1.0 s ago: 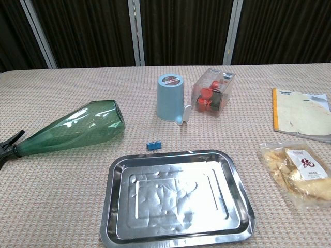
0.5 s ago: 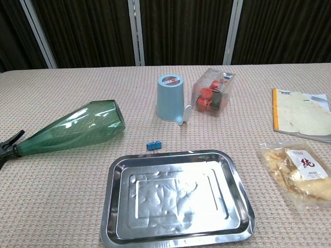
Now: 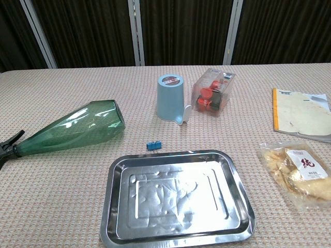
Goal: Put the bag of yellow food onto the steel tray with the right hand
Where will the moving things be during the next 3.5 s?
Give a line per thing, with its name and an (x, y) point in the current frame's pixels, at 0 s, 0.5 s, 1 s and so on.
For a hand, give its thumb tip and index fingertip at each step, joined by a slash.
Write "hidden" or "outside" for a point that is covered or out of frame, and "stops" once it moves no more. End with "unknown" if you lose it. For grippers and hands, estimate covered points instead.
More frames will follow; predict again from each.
bag of yellow food: (299, 174) (299, 174) (299, 174) (299, 174) (301, 174) (294, 174) (238, 162) (193, 178)
right robot hand: outside outside (330, 181)/(282, 124) (329, 197)/(274, 140) (319, 201)/(269, 149) (297, 187)/(270, 159) (238, 174)/(215, 145) (201, 179)/(167, 132)

